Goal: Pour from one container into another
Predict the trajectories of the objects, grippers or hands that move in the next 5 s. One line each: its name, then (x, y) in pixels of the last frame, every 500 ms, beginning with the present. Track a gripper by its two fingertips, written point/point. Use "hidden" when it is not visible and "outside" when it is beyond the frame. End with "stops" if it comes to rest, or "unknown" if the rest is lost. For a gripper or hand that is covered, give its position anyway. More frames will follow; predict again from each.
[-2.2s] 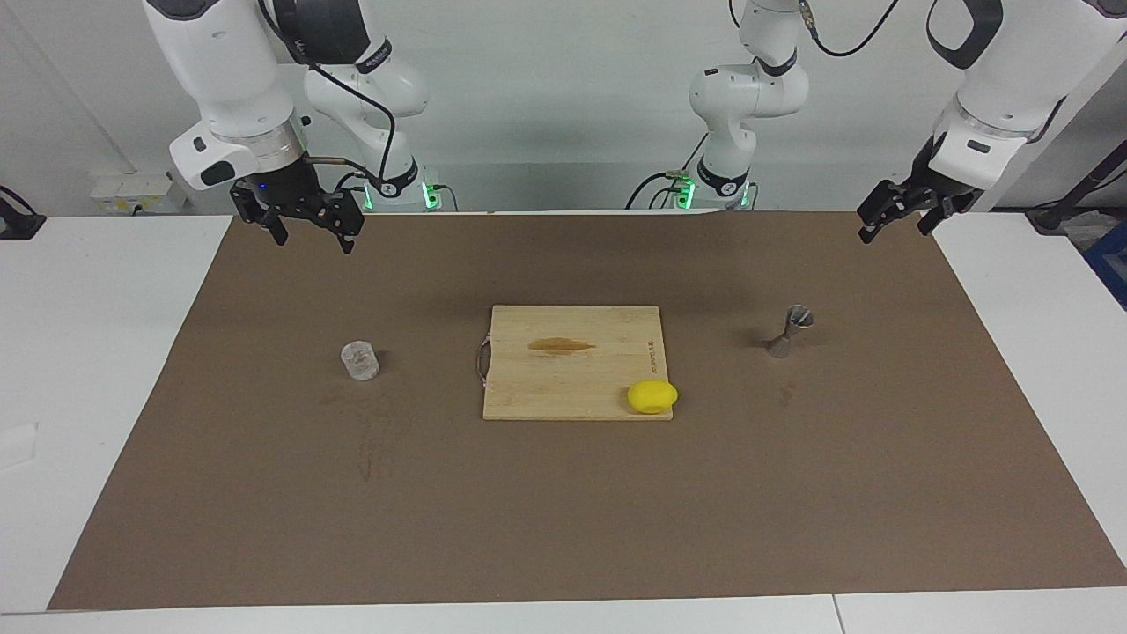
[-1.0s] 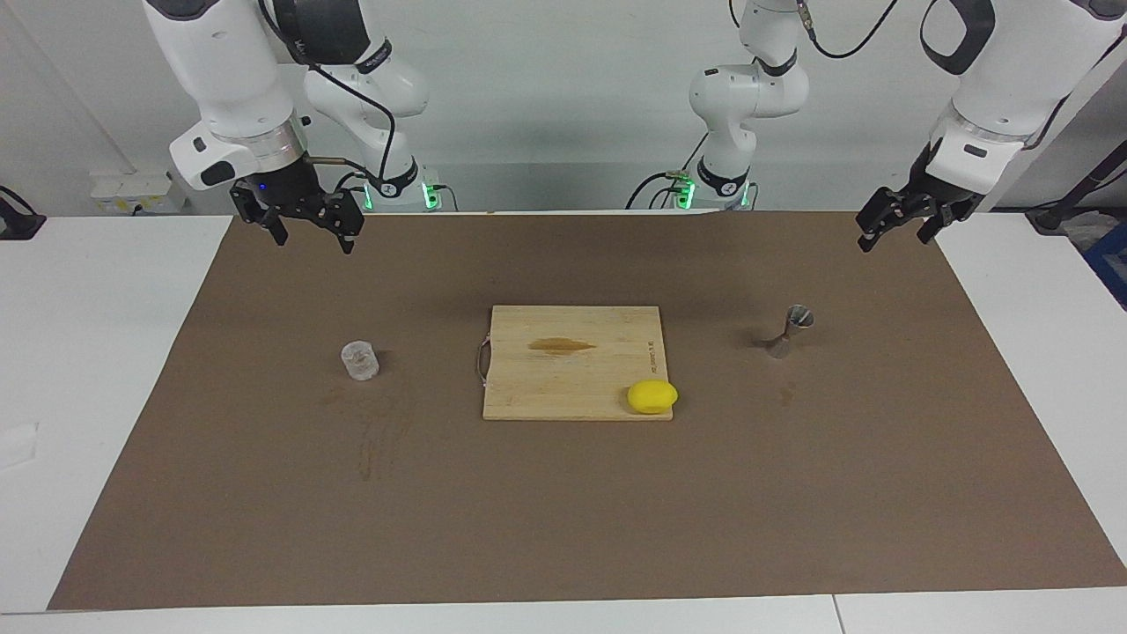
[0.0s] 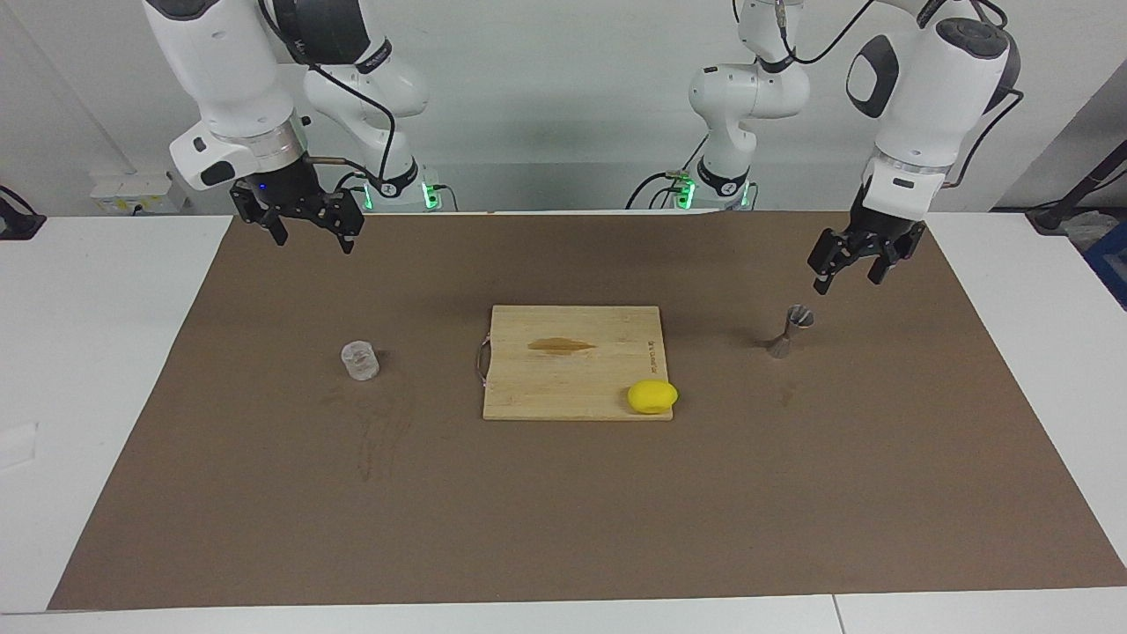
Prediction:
robot's left gripper: (824, 289)/(874, 279) (799, 299)/(847, 290) (750, 286)/(800, 282) (750, 281)/(801, 284) (786, 294)/(832, 316) (800, 297)/(836, 337) (796, 295)/(816, 344) (801, 294)/(820, 340) (785, 297)/(801, 341) (789, 291)/(806, 334) (791, 294)/(808, 334)

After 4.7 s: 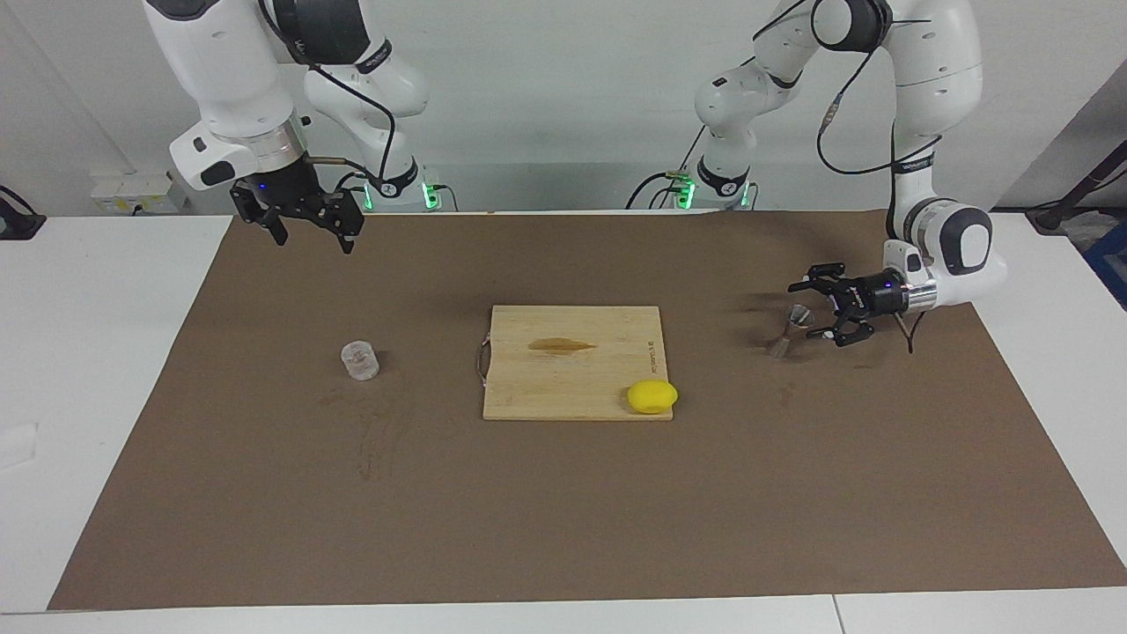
metal jigger: (791, 331) (791, 331) (791, 331) (765, 333) (696, 325) (644, 322) (600, 330) (553, 334) (542, 342) stops
robot's left gripper: (791, 291)/(808, 333) (790, 299)/(805, 332) (795, 307)/(806, 329) (775, 308)/(785, 330) (707, 293)/(712, 316) (651, 295)/(654, 320) (584, 308)/(589, 333) (535, 309)/(542, 333) (539, 317)/(547, 340) (541, 314)/(553, 346) (583, 316)/(602, 358)
robot's right gripper: (285, 240)/(346, 248) (285, 240)/(346, 248) (285, 240)/(346, 248) (285, 240)/(346, 248) (285, 240)/(346, 248) (285, 240)/(346, 248) (285, 239)/(346, 247) (279, 239)/(337, 252) (311, 246)/(340, 281) (316, 289)/(322, 331) (331, 333)/(331, 374)

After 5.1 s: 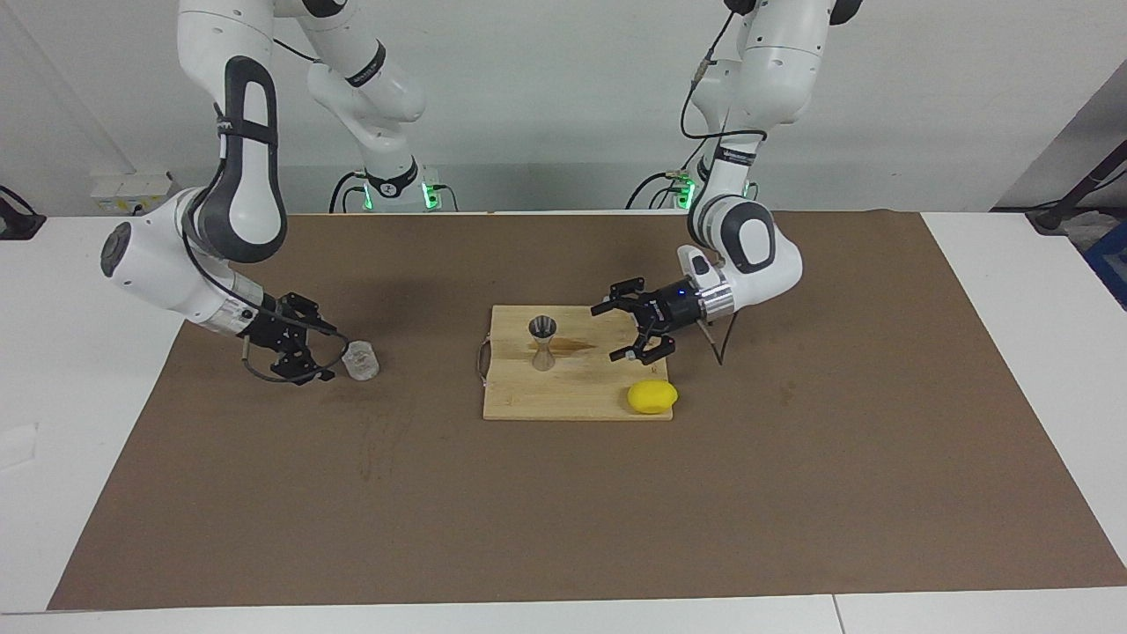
small clear glass cup: (359, 359) (359, 359) (361, 363) (393, 359) (426, 354) (474, 344) (504, 339) (507, 335) stops
robot's left gripper: (599, 315)/(617, 357) (703, 304)/(718, 343) (809, 277)/(824, 316) (874, 273)/(892, 317) (917, 261)/(945, 308) (877, 265)/(913, 312) (881, 240)/(937, 260) (911, 229)/(968, 236) (911, 216)/(969, 220) (898, 215)/(957, 220) (914, 219)/(973, 217)
robot's right gripper: (333, 336)/(331, 378) (341, 347)/(337, 388) (358, 351)/(354, 386) (367, 357)/(364, 379) (429, 342)/(427, 365) (486, 331)/(488, 354) (508, 323)/(514, 345) (507, 322)/(517, 342) (509, 320)/(522, 338) stops

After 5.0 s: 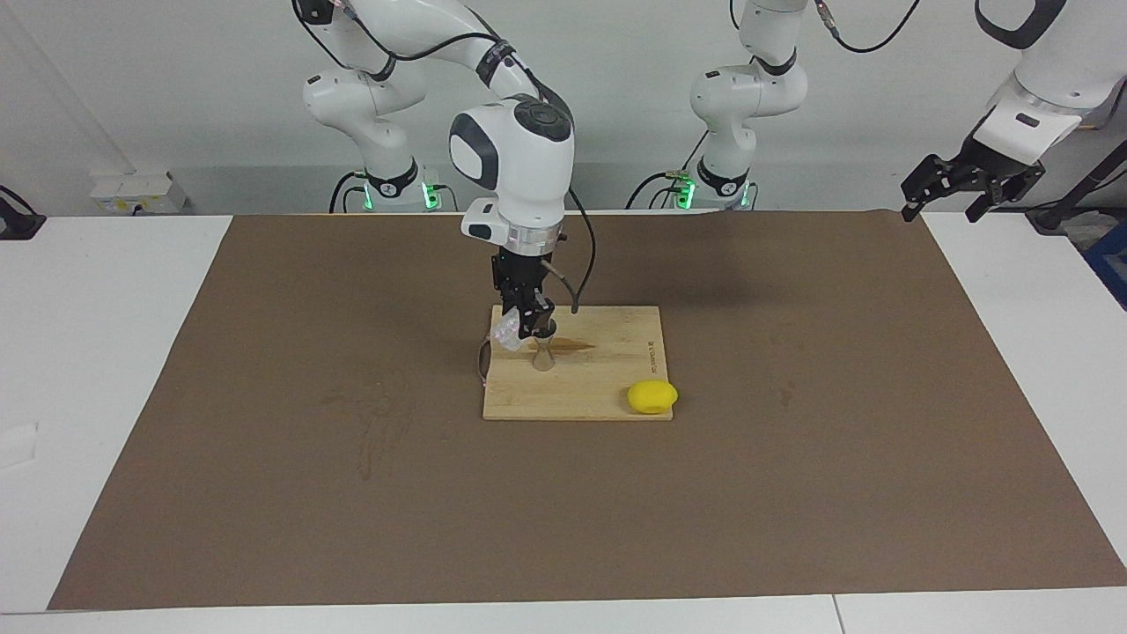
small clear glass cup: (511, 328) (516, 327) (480, 345) (438, 358) (390, 360) (377, 360) (371, 361) stops
robot's right gripper: (511, 316)/(524, 335) (511, 317)/(520, 337) (475, 334)/(480, 357) (402, 352)/(403, 374) (378, 351)/(378, 372) (376, 350)/(376, 371) (368, 350)/(367, 374) (349, 339)/(344, 378) (329, 331)/(344, 361) (308, 326)/(353, 338) (280, 272)/(338, 282)

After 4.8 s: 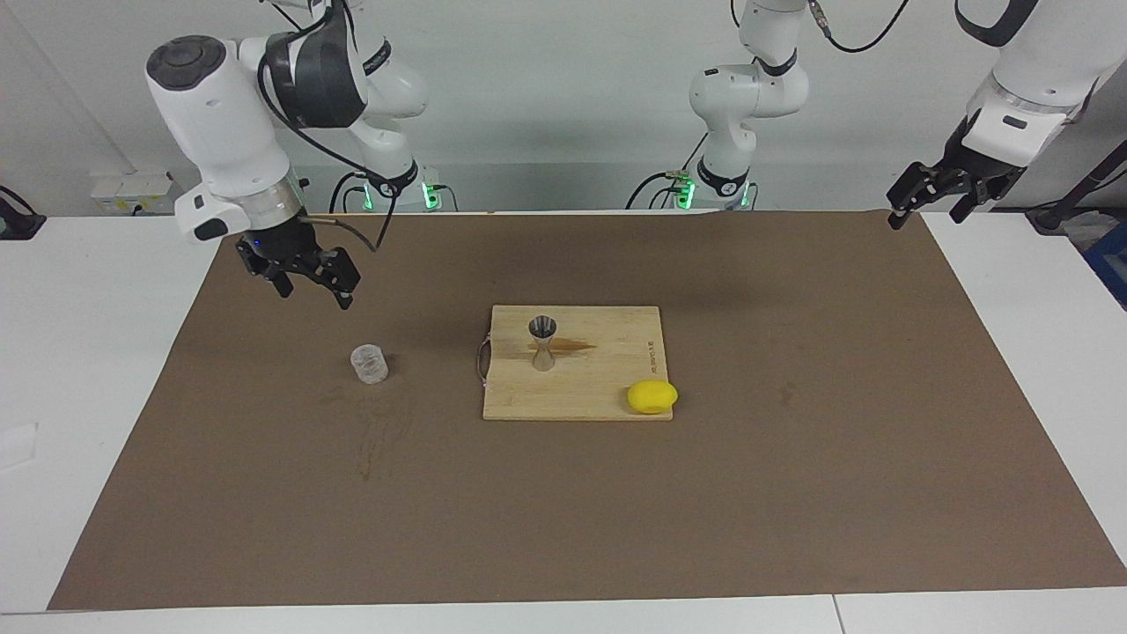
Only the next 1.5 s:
robot's right gripper: (288, 289)/(343, 300) (272, 244)/(334, 254) (286, 242)/(349, 250) (285, 237)/(348, 245)

